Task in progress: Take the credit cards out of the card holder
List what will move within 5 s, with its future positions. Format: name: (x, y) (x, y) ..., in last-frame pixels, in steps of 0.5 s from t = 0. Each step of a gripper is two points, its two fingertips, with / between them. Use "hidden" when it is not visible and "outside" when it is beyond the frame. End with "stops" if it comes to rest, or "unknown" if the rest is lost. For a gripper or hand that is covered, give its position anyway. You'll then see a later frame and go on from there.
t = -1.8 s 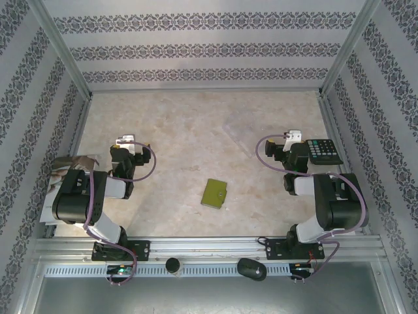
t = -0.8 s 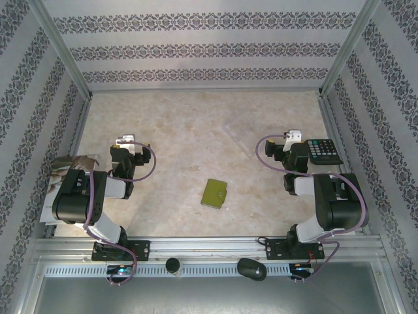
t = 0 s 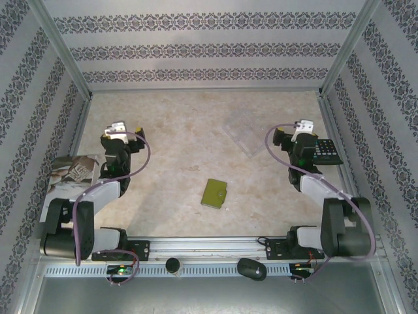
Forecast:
clear acrylic card stand: (247, 133) (247, 133) (237, 136) (227, 140) (217, 143) (214, 142) (211, 141) (208, 141) stops
robot's left gripper: (113, 133)/(137, 129) (112, 135)/(123, 120) (135, 130)/(144, 117) (149, 135)/(158, 125) (155, 134)/(165, 125) (160, 131)/(173, 122) (177, 107)/(193, 103) (191, 111)/(205, 110) (188, 120)/(202, 121) (183, 123)/(198, 123) (165, 119)/(185, 114)
robot's right gripper: (281, 129)/(305, 133) (294, 117)/(309, 132) (256, 116)/(270, 120) (242, 118)/(255, 119) (208, 127)/(219, 125) (208, 124)/(217, 123) (217, 169)/(223, 168) (218, 174)/(223, 174) (224, 164)/(229, 164) (227, 155)/(232, 155) (222, 159)/(235, 159)

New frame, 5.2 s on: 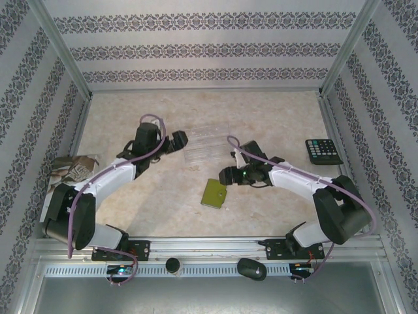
green card holder: (214, 194) (214, 194) (214, 194) (214, 193) (214, 192) (214, 187) (213, 165) (210, 152) (206, 148) (202, 146) (198, 144)
robot's left gripper: (166, 143)/(184, 136) (167, 154)/(183, 147) (169, 154)/(185, 147) (171, 155)/(186, 149) (173, 155)/(189, 149) (185, 160)/(198, 155) (199, 154)/(204, 152) (206, 151)/(207, 151) (206, 150)/(207, 150) (200, 145)/(202, 145) (197, 147)/(199, 147)
robot's right gripper: (221, 180)/(234, 179) (217, 191)/(229, 192) (219, 190)/(228, 191) (219, 184)/(228, 184) (220, 185)/(222, 185) (222, 176)/(222, 176) (221, 155)/(221, 155) (216, 139)/(216, 139) (216, 133)/(220, 134) (219, 137)/(228, 136) (203, 149)/(214, 143)

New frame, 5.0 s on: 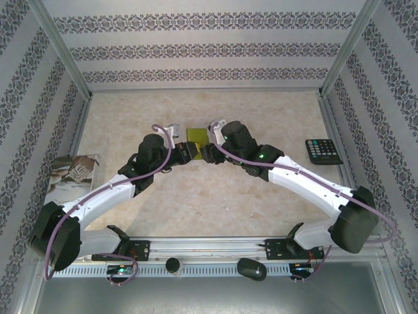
green card holder: (198, 144) (197, 144) (197, 144) (197, 145) (200, 146) (201, 143) (202, 144) (203, 145) (208, 160) (213, 178) (209, 177)
robot's left gripper: (197, 147)/(199, 147) (196, 148)/(198, 148) (195, 148)/(197, 147) (196, 147)/(198, 147) (199, 149)/(200, 149) (201, 146)/(202, 145) (201, 147)/(202, 147) (201, 146)/(203, 146) (204, 163)/(208, 161) (198, 179)/(204, 175) (194, 179)/(202, 175)
robot's right gripper: (203, 149)/(214, 143) (201, 146)/(212, 141) (204, 144)/(204, 144) (217, 142)/(217, 142) (227, 143)/(239, 142) (209, 143)/(218, 141) (213, 139)/(218, 138) (217, 142)/(217, 142) (219, 161)/(219, 161) (216, 172)/(216, 172) (214, 169)/(214, 169)

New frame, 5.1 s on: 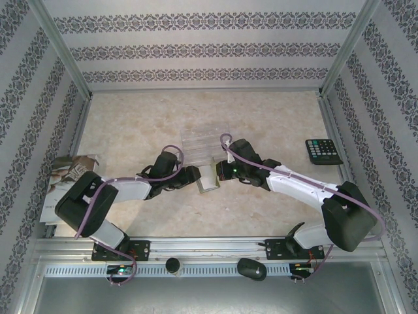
green card holder: (208, 177) (211, 177) (214, 177) (215, 177) (215, 177) (218, 175) (220, 175) (222, 175) (225, 176) (227, 177) (228, 178)
robot's left gripper: (191, 179)/(200, 175) (188, 181)/(197, 178) (187, 180)/(196, 179) (188, 180)/(198, 179) (195, 179)/(206, 179) (204, 176)/(215, 177) (207, 176)/(216, 176) (209, 176)/(218, 177) (212, 176)/(221, 177) (225, 173)/(234, 174) (235, 176)/(244, 177)
robot's right gripper: (218, 169)/(218, 169) (236, 176)/(236, 176) (237, 176)/(237, 176) (236, 176)/(236, 176) (236, 176)/(236, 176) (236, 176)/(236, 176) (236, 176)/(242, 176) (230, 172)/(240, 171) (231, 178)/(244, 176) (242, 172)/(255, 173) (250, 169)/(262, 170)

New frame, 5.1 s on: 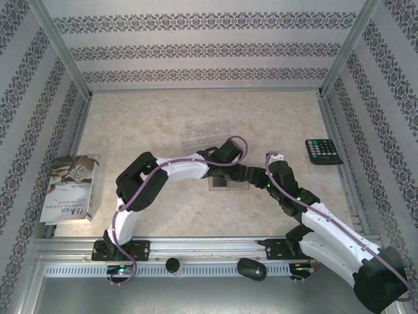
green card holder: (229, 179) (229, 178) (229, 178) (226, 179) (219, 180) stops
black credit card: (219, 177) (219, 177) (219, 177) (215, 177) (208, 178) (207, 179) (208, 179) stops
robot's left gripper: (236, 176)/(245, 177) (228, 172)/(239, 174) (198, 170)/(210, 170) (193, 175)/(203, 174) (190, 175)/(199, 174) (199, 174)/(205, 173) (200, 176)/(203, 176) (202, 177)/(205, 177) stops
robot's right gripper: (250, 169)/(261, 170) (247, 169)/(251, 169) (228, 167)/(232, 167) (224, 173)/(229, 174) (213, 174)/(219, 174) (213, 170)/(218, 170) (213, 173)/(218, 173) (212, 172)/(217, 172) (215, 174)/(218, 175) stops

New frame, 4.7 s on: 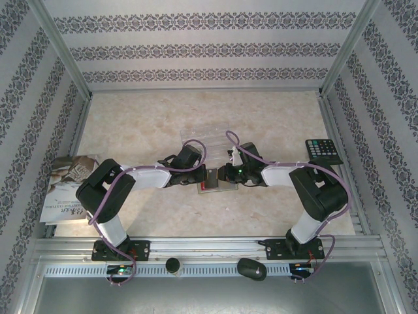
black credit card: (211, 179) (211, 179) (214, 179) (217, 179) (214, 180) (212, 181) (212, 181) (213, 181) (217, 180) stops
robot's right gripper: (217, 176)/(219, 177) (217, 177)/(217, 177) (221, 177)/(221, 177) (224, 177)/(224, 177) (219, 179)/(219, 179) (222, 180)/(222, 180) (216, 175)/(223, 175) (220, 178)/(226, 178) (223, 178)/(230, 177) (226, 168)/(235, 167) (221, 175)/(227, 176)

